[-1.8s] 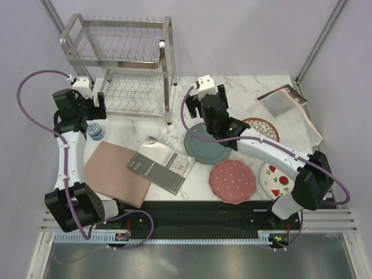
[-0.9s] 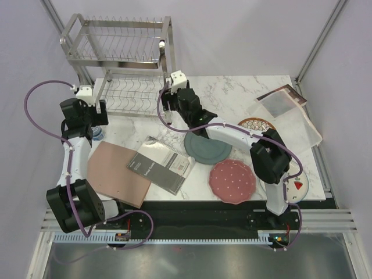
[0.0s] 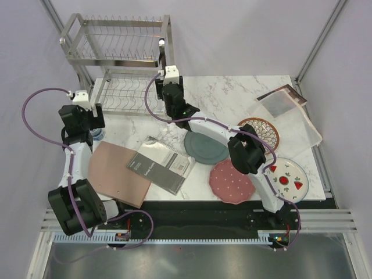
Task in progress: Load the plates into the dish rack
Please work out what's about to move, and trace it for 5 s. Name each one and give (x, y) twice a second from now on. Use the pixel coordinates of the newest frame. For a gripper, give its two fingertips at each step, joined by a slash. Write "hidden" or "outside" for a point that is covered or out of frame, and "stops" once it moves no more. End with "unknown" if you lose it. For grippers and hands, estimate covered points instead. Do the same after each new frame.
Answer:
two-tier metal dish rack: (123, 67) (123, 67) (136, 67) (149, 67) (167, 67) (193, 65) (210, 63) (215, 64) stops
robot's left gripper: (79, 117)/(99, 116) (81, 106)/(100, 106) (85, 99)/(102, 100) (100, 99)/(115, 101) (123, 94)/(138, 99) (147, 86)/(160, 92) (163, 82)/(176, 90) (157, 91)/(172, 100) (183, 135)/(194, 142) (205, 169)/(213, 172) (215, 174)/(216, 175)
robot's right gripper: (162, 85)/(175, 83) (165, 86)/(169, 86) (171, 85)/(175, 84) (195, 83)/(199, 82) (215, 81)/(219, 81) (239, 81)/(243, 81) (256, 83)/(260, 83) (256, 88)/(268, 88) (245, 137)/(261, 128) (239, 164)/(249, 155) (241, 163)/(251, 154)

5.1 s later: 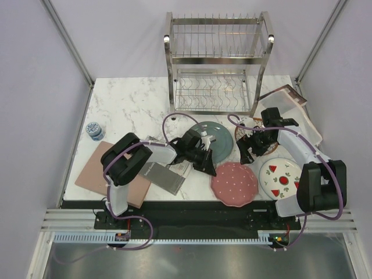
pink polka-dot plate: (234, 184) (223, 170) (218, 165) (218, 156) (219, 137) (224, 90) (262, 8) (262, 16) (260, 23) (259, 27) (259, 27)
robot's left gripper: (215, 175)/(215, 175) (201, 162)/(201, 162) (199, 154)/(199, 154) (200, 149)/(200, 149) (195, 145)/(200, 147) (164, 111)/(177, 119) (158, 105)/(173, 113) (158, 112)/(172, 120) (160, 111)/(174, 118) stops
robot's right gripper: (241, 163)/(251, 154) (236, 146)/(245, 138) (228, 148)/(234, 143) (224, 158)/(227, 154) (228, 154)/(229, 153) (237, 90)/(240, 87) (270, 12)/(275, 12) (268, 20)/(273, 21) (264, 25)/(269, 26) (258, 32)/(262, 32) (251, 28)/(266, 29)

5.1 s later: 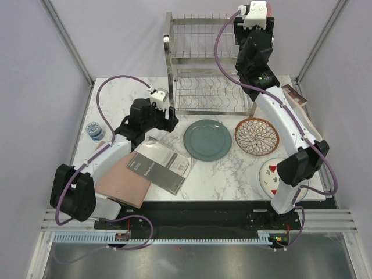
grey-green plate: (208, 140) (208, 140) (208, 140) (207, 142) (205, 145) (206, 146) (206, 146) (206, 145) (205, 145) (210, 133) (221, 71)
robot's left gripper: (164, 115)/(178, 120) (174, 136)/(185, 136) (188, 137)/(192, 135) (187, 137)/(187, 137) (186, 140)/(186, 140) (185, 138)/(185, 138) (185, 137)/(185, 137) (185, 137)/(185, 137) (185, 136)/(185, 136) (181, 135)/(181, 129) (164, 124)/(171, 123)
robot's right gripper: (249, 25)/(267, 25) (259, 95)/(281, 91) (236, 133)/(254, 126) (225, 148)/(239, 144) (223, 144)/(235, 144) (226, 142)/(237, 145) (222, 141)/(229, 146) (220, 138)/(222, 141) (219, 142)/(221, 143) (222, 138)/(222, 138) (242, 67)/(242, 67)

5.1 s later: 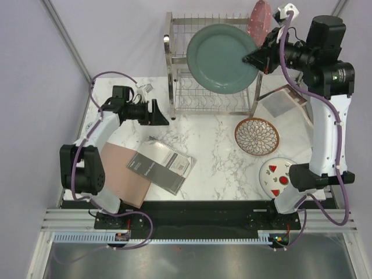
grey-green plate: (223, 59) (237, 9) hidden hidden hidden hidden hidden hidden hidden (249, 23) (249, 24)
robot's left gripper: (160, 123)/(168, 123) (143, 116)/(157, 115) (144, 122)/(158, 121) (143, 121)/(157, 120) (144, 121)/(158, 120) (145, 123)/(158, 122) (146, 122)/(159, 121) (146, 123)/(159, 121) (147, 122)/(160, 121) (148, 122)/(161, 120) (154, 120)/(166, 118)
robot's right gripper: (245, 57)/(245, 57) (246, 15)/(246, 15) (260, 14)/(260, 14) (253, 28)/(253, 28) (254, 28)/(254, 28) (256, 27)/(256, 27) (257, 26)/(257, 26) (258, 26)/(258, 26) (256, 27)/(257, 27) (254, 27)/(255, 27) (257, 21)/(257, 21)

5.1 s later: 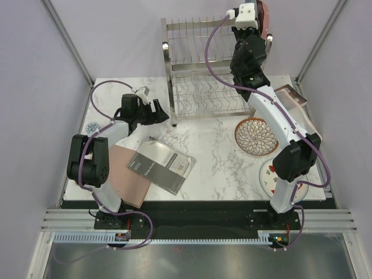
grey-green plate: (249, 24) (246, 22) (245, 19) (241, 20) (243, 22) (246, 23) (248, 24) (250, 26) stops
robot's left gripper: (155, 118)/(168, 117) (156, 117)/(168, 115) (157, 118)/(169, 116) (157, 119)/(169, 116) (157, 119)/(169, 117) (158, 119)/(170, 117) (158, 120)/(170, 118) (160, 109)/(172, 107) (175, 99)/(188, 102) (174, 95)/(184, 98) (169, 91)/(182, 95)
robot's right gripper: (257, 20)/(258, 20) (253, 25)/(254, 25) (252, 27)/(253, 27) (248, 26)/(249, 26) (251, 26)/(251, 26) (250, 26)/(251, 26) (248, 22)/(260, 21) (245, 22)/(262, 19) (310, 17)/(336, 21) (279, 81)/(297, 79) (265, 97)/(281, 93)

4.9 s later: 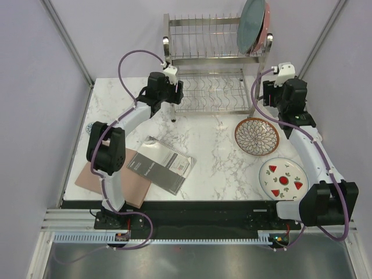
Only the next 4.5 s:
floral plate with brown rim: (257, 137) (257, 137) (257, 137) (254, 137) (245, 139) (232, 141) (223, 144) (218, 146) stops
robot's left gripper: (171, 91)/(183, 95) (165, 118)/(179, 127) (186, 138)/(197, 144) (185, 137)/(197, 143) (181, 134)/(193, 137) (192, 141)/(200, 143) (195, 141)/(202, 141) (201, 141)/(201, 141) stops
robot's right gripper: (266, 93)/(282, 90) (273, 118)/(291, 113) (273, 131)/(284, 131) (269, 135)/(273, 135) (266, 132)/(266, 132) (247, 134)/(247, 134) (238, 136)/(238, 136) (233, 136)/(233, 136) (227, 140)/(233, 139) (229, 144)/(229, 144)

